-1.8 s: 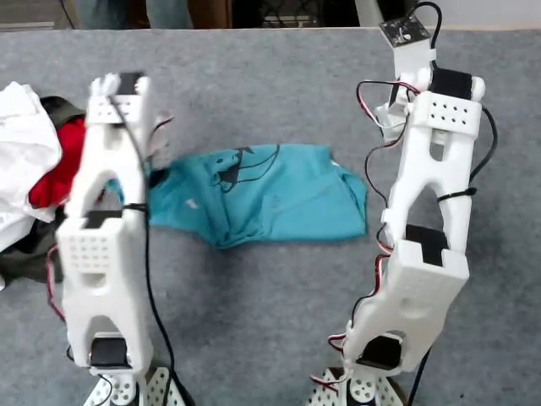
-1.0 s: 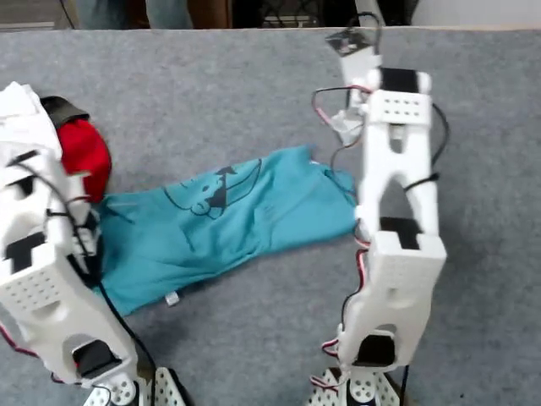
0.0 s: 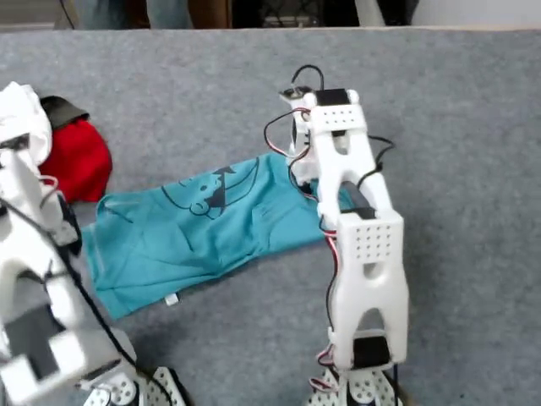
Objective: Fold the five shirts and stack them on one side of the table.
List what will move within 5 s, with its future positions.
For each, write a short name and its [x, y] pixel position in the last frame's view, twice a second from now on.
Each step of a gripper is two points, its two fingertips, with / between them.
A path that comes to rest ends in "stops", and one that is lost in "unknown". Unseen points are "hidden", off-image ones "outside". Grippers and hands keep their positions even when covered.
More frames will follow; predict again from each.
teal printed shirt: [216, 227] [268, 213] [297, 206] [302, 205] stops
left gripper: [52, 266]/[78, 249] [61, 261]/[84, 244] [74, 246]/[100, 234] [73, 258]/[99, 250] [47, 289]/[68, 283] [47, 299]/[67, 293] [47, 299]/[67, 293] [48, 300]/[67, 293] [48, 301]/[67, 294] [49, 301]/[68, 294] [38, 304]/[56, 294]
right gripper: [311, 186]/[321, 184] [367, 180]/[377, 181] [408, 170]/[422, 173] [362, 167]/[381, 165] [228, 217]/[242, 203] [211, 237]/[227, 222] [220, 240]/[232, 227] [217, 235]/[228, 224] [214, 230]/[224, 221] [211, 225]/[220, 218] [194, 242]/[203, 235]

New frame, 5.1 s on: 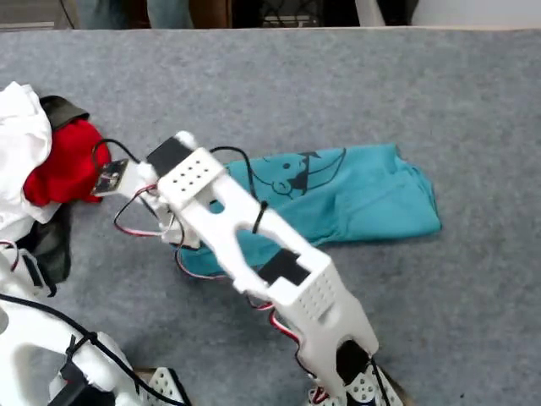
teal printed shirt: [302, 205] [298, 211] [298, 211] [298, 211] [298, 211] [293, 208] [287, 203] [281, 199] [314, 198] [317, 195] [319, 194]
left gripper: [35, 304]/[53, 294] [24, 310]/[41, 299] [63, 276]/[86, 262] [149, 237]/[194, 233] [164, 237]/[205, 232] [183, 218]/[214, 215] [203, 196]/[223, 194] [222, 173]/[232, 173] [314, 176]/[323, 176] [344, 184]/[353, 184] [347, 176]/[385, 174]
right gripper: [191, 245]/[200, 239] [188, 279]/[198, 267] [264, 208]/[279, 195] [397, 174]/[418, 178] [397, 171]/[418, 175] [436, 163]/[453, 168] [484, 153]/[497, 161] [533, 144]/[539, 154] outside outside [533, 147]/[539, 157]

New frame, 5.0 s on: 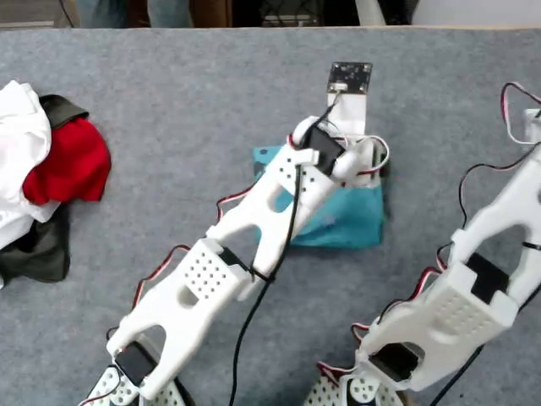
teal printed shirt: [319, 194] [319, 194] [319, 194] [319, 194] [319, 194] [319, 194] [319, 194] [353, 178] [424, 171] [442, 172] [445, 174]
left gripper: [347, 176]/[385, 174] [234, 134]/[266, 125] [182, 186]/[210, 180] [167, 209]/[194, 205] [155, 214]/[181, 210] [144, 224]/[168, 217] [144, 224]/[168, 217] [132, 226]/[155, 216] [125, 227]/[149, 216] [86, 228]/[102, 218] [38, 229]/[46, 222]
right gripper: [533, 147]/[539, 157] [392, 160]/[410, 162] [355, 196]/[378, 194] [364, 198]/[389, 195] [361, 217]/[388, 217] [344, 230]/[369, 234] [349, 236]/[362, 236] [392, 196]/[401, 199] [459, 183]/[468, 188] [479, 173]/[490, 180] [485, 160]/[501, 170]

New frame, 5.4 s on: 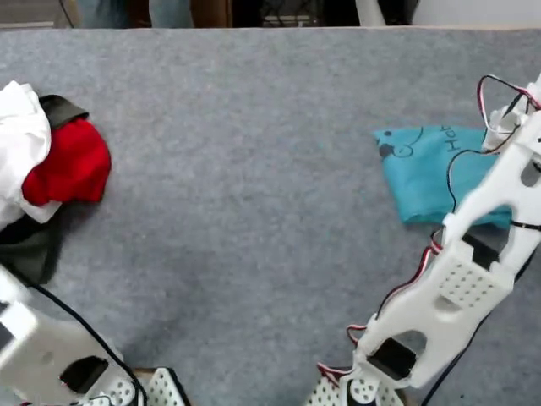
white shirt: [17, 159] [83, 177] [149, 194] [176, 217] [180, 222] [181, 220] stops
red shirt: [61, 164] [84, 175] [107, 186] [117, 186] stops
dark olive shirt: [30, 209] [78, 213] [126, 217] [147, 224] stops
left gripper: [0, 230]/[0, 224] [108, 235]/[112, 230] [215, 240]/[224, 236] [96, 230]/[125, 208] [18, 286]/[43, 262] [24, 296]/[45, 275] [37, 292]/[57, 274] [38, 292]/[58, 273] [39, 291]/[58, 272] [42, 290]/[61, 270] [42, 289]/[62, 270]
right gripper: [490, 151]/[509, 162] [453, 144]/[473, 153] [415, 138]/[437, 144] [269, 152]/[291, 145] [185, 206]/[204, 191] [186, 187]/[200, 177] [201, 163]/[212, 156] [213, 160]/[227, 153] [224, 158]/[242, 150] [208, 207]/[226, 195] [207, 215]/[217, 206]

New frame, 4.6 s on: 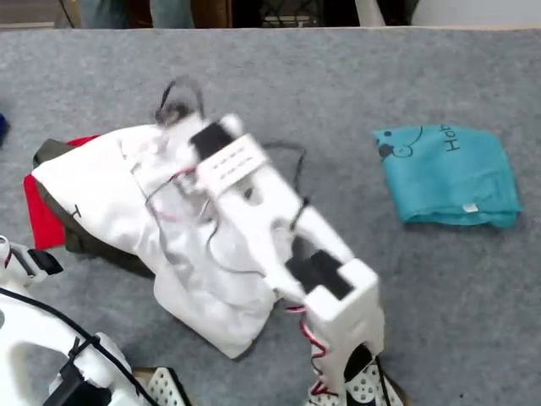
white shirt: [183, 218] [183, 217] [207, 188] [301, 148] [322, 142] [311, 143] [276, 151] [237, 190] [232, 205] [242, 203] [242, 203]
red shirt: [118, 186] [118, 186] [118, 186] [118, 186] [118, 186] [70, 167] [43, 154] [44, 158] [47, 161] [49, 166] [50, 180]
dark olive shirt: [150, 225] [150, 225] [150, 225] [150, 225] [150, 225] [84, 217] [57, 213] [55, 213] [54, 213] [55, 212] [56, 209]
left gripper: [42, 289]/[62, 270] [42, 289]/[62, 270] [42, 289]/[62, 270] [84, 253]/[118, 234] [120, 235]/[154, 220] [39, 209]/[52, 201] [4, 219]/[14, 211] [2, 223]/[12, 214] [3, 222]/[16, 211] [27, 216]/[47, 199] [85, 202]/[114, 182]
right gripper: [203, 220]/[221, 206] [208, 213]/[216, 206] [245, 157]/[254, 153] [329, 117]/[339, 116] [348, 111]/[358, 111] [331, 113]/[341, 112] [254, 142]/[264, 138] [260, 159]/[270, 155] [289, 154]/[303, 151] [315, 144]/[332, 140] [329, 146]/[347, 140]

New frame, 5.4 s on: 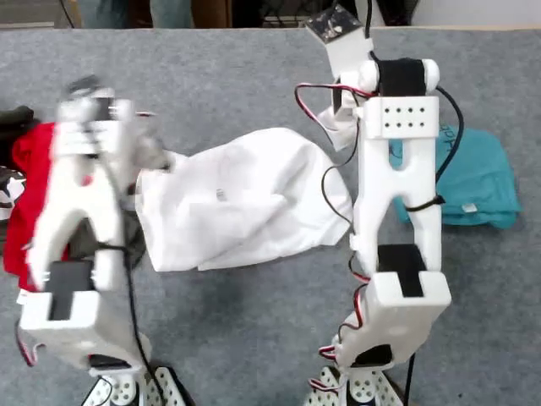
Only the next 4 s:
red shirt: [51, 190] [52, 173] [21, 154] [41, 165] stops
dark olive shirt: [57, 207] [51, 200] [30, 186] [32, 196] stops
left gripper: [131, 190]/[167, 167] [57, 218]/[83, 196] [7, 211]/[29, 188] [78, 167]/[109, 140] [159, 204]/[195, 182] [191, 213]/[224, 200] [191, 211]/[213, 202] [191, 210]/[202, 204] [153, 169]/[163, 164]
right gripper: [340, 147]/[358, 140] [340, 154]/[358, 145] [340, 154]/[358, 145] [341, 159]/[360, 151] [339, 174]/[357, 167] [342, 173]/[360, 166] [342, 173]/[361, 166] [343, 173]/[362, 166] [346, 175]/[364, 168]

